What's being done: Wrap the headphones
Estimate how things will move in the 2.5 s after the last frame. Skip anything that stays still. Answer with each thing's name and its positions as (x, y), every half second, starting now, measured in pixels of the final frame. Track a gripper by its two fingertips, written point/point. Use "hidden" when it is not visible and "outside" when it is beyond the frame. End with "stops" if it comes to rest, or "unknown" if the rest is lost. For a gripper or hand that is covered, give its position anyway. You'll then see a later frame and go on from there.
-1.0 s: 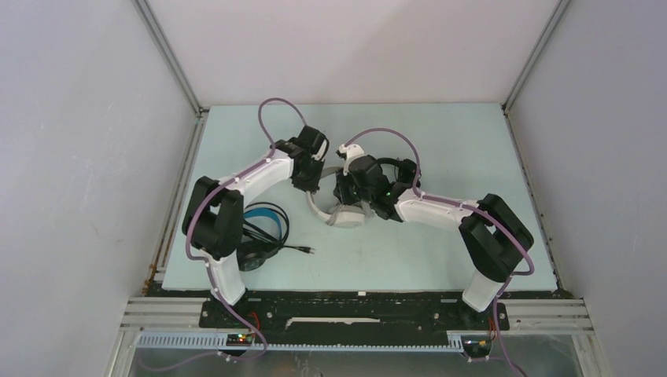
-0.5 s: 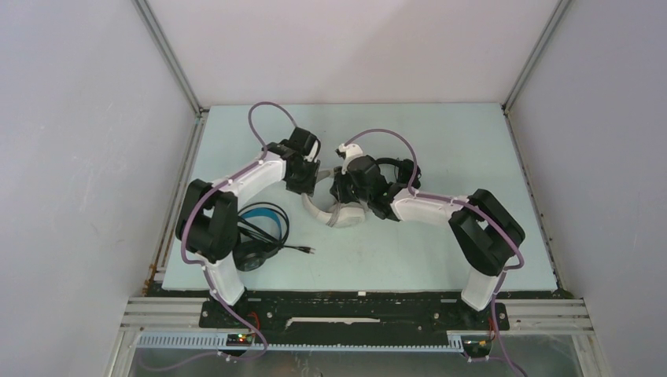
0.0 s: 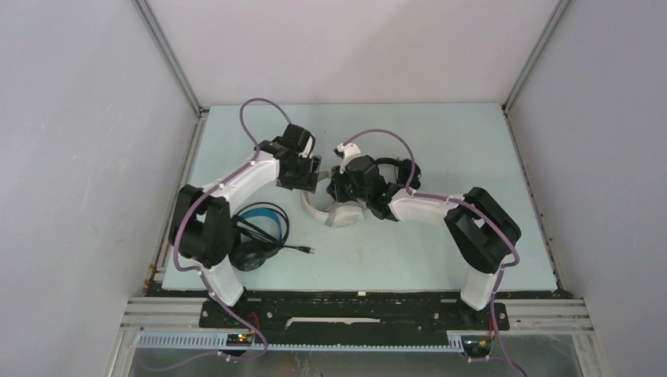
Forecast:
robot's left gripper: (294, 189)/(313, 191) (295, 172)/(311, 171) (308, 179)/(321, 177) (310, 178)/(323, 176) (303, 168)/(319, 167) (264, 135)/(293, 138)
robot's right gripper: (329, 188)/(331, 187) (325, 189)/(328, 188) (323, 189)/(326, 188) (325, 175)/(328, 174) (335, 172)/(356, 163) (388, 174)/(417, 163)

